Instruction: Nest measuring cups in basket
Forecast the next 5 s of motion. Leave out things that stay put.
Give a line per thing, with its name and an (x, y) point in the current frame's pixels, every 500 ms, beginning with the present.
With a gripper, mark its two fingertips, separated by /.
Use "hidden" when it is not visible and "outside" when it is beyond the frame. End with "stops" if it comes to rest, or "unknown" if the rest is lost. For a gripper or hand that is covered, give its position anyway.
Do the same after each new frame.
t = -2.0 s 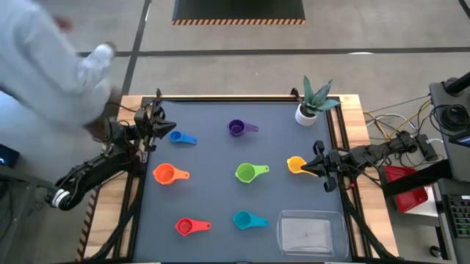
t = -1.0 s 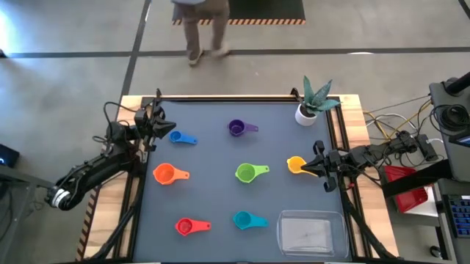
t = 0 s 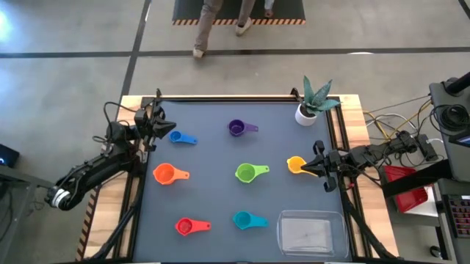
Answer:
robot's left gripper: (176, 124)/(176, 124) (176, 124)/(176, 124) (176, 124)/(176, 124) (176, 124)/(176, 124) (176, 124)/(176, 124) (176, 125)/(176, 125) (175, 120)/(175, 120) (174, 119)/(174, 119) (185, 115)/(185, 115) (187, 113)/(187, 115) (192, 125)/(192, 130)

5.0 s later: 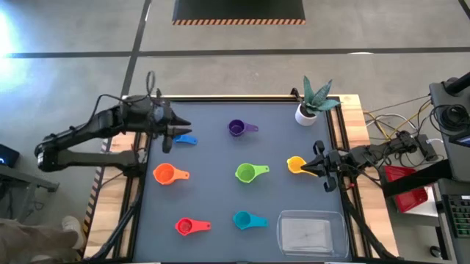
robot's left gripper: (192, 125)/(192, 130) (196, 132)/(197, 141) (193, 137)/(194, 145) (192, 138)/(194, 146) (192, 145)/(192, 153) (192, 153)/(192, 161) (190, 150)/(190, 158) (189, 150)/(189, 158) (187, 152)/(187, 160) stops

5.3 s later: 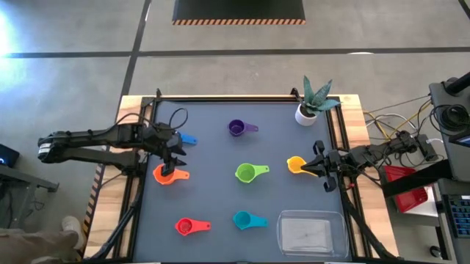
robot's left gripper: (186, 156)/(186, 164) (185, 157)/(186, 165) (185, 158)/(185, 166) (185, 164)/(185, 173) (185, 172)/(183, 181) (185, 169)/(183, 183) (180, 165)/(181, 179) (179, 167)/(180, 181) (180, 170)/(181, 180) (182, 172)/(182, 178) (189, 173)/(189, 179)

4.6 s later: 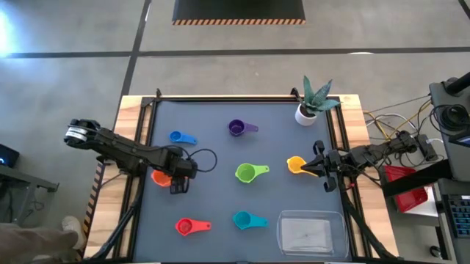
orange measuring cup: (167, 175) (174, 177) (180, 179) (182, 180) (184, 181) stops
robot's left gripper: (183, 172)/(183, 178) (190, 173)/(191, 179) (195, 174)/(195, 181) (197, 175)/(198, 181) (197, 176)/(197, 183) (197, 173)/(198, 185) (201, 169)/(201, 181) (220, 164)/(221, 177) (238, 166)/(238, 179) (243, 162)/(244, 175) (245, 159)/(246, 171)

